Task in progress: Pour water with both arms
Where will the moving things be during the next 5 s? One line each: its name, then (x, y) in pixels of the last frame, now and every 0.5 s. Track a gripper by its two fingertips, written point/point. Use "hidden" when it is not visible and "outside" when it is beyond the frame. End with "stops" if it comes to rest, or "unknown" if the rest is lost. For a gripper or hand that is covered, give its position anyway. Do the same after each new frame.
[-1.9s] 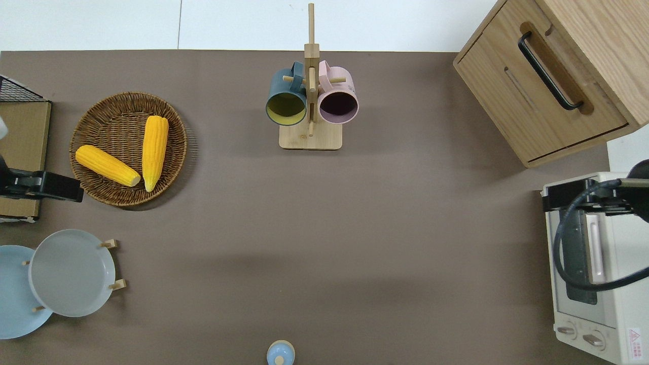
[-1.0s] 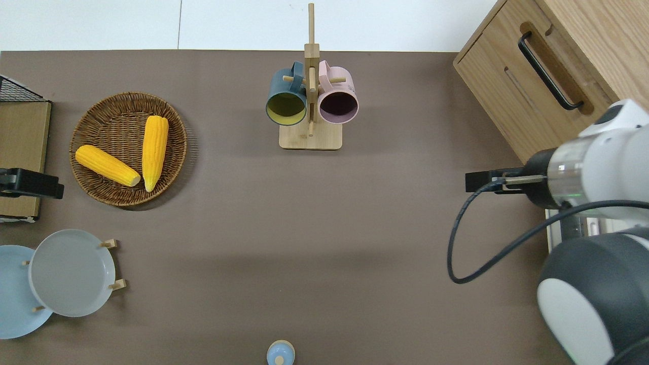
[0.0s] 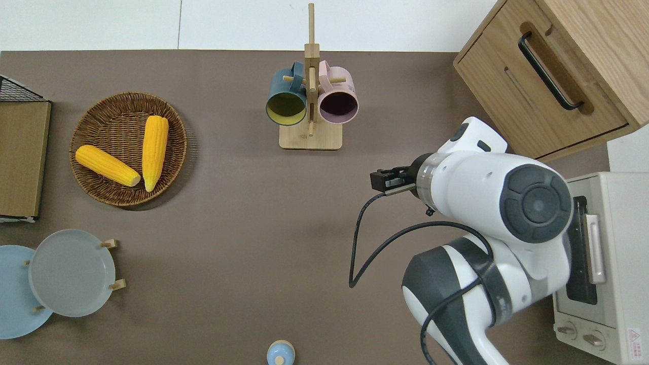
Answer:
pink mug: (338, 95) (338, 95) (338, 95) (338, 95) (338, 95) (338, 94) (341, 90) (358, 84) (382, 78) (376, 119) (369, 160)
right gripper: (374, 189)/(371, 175) (358, 168)/(353, 155) (341, 147)/(335, 135) (340, 132)/(333, 120) (340, 123)/(334, 110) (341, 117)/(337, 108) (344, 114)/(341, 107) (361, 110)/(358, 103) (385, 104)/(382, 97) (383, 139)/(379, 133) (381, 174)/(375, 169)

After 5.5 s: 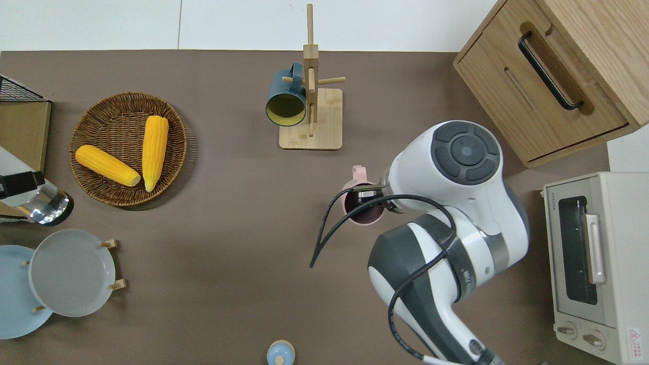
pink mug: (363, 199) (273, 229) (238, 226) stops
white and clear water bottle: (20, 186) (57, 212) (77, 221) (78, 222) (114, 232) (165, 246) (190, 258) (211, 268) (220, 271) (219, 274) (215, 277)
left gripper: (38, 188)/(43, 175) (86, 226)/(90, 212) (103, 238)/(110, 222) (105, 239)/(111, 223) (140, 249)/(144, 233) (190, 264)/(190, 248) (212, 278)/(213, 261) (231, 290)/(233, 274) (240, 290)/(243, 275) stops
right gripper: (379, 206)/(372, 203) (287, 235)/(280, 233) (253, 232)/(245, 230) (252, 227)/(239, 221) (328, 208)/(319, 197) (441, 184)/(438, 167) (515, 198)/(514, 181) (548, 208)/(548, 191) (542, 211)/(542, 194) (536, 210)/(536, 194) (530, 211)/(530, 194)

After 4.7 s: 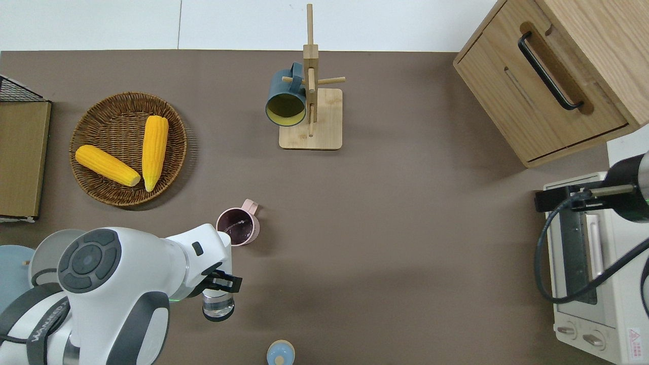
white and clear water bottle: (217, 276) (214, 278) (212, 276) (212, 276) (213, 275) (215, 274) (216, 272) (216, 270) (215, 268) (214, 267) (170, 237)
left gripper: (238, 291)/(240, 278) (235, 291)/(238, 277) (234, 286)/(237, 273) (234, 286)/(237, 273) (236, 285)/(239, 272) (237, 285)/(240, 271) (238, 285)/(241, 271) (239, 284)/(242, 270) (238, 282)/(241, 268) (236, 284)/(238, 269) (192, 254)/(193, 237)

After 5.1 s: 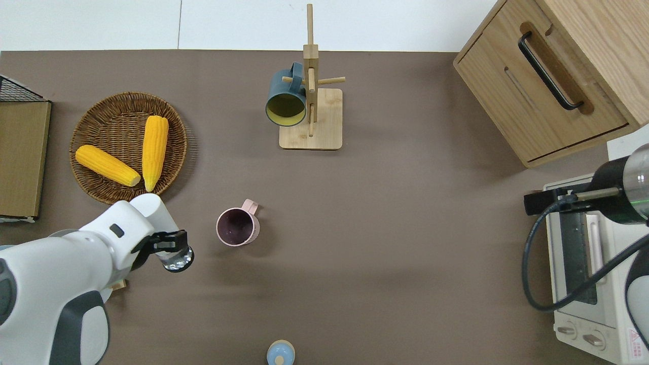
white and clear water bottle: (162, 232) (75, 183) (12, 152) hidden hidden hidden hidden hidden hidden hidden hidden
left gripper: (185, 248)/(186, 232) (106, 200)/(109, 183) outside outside outside outside outside outside outside outside outside

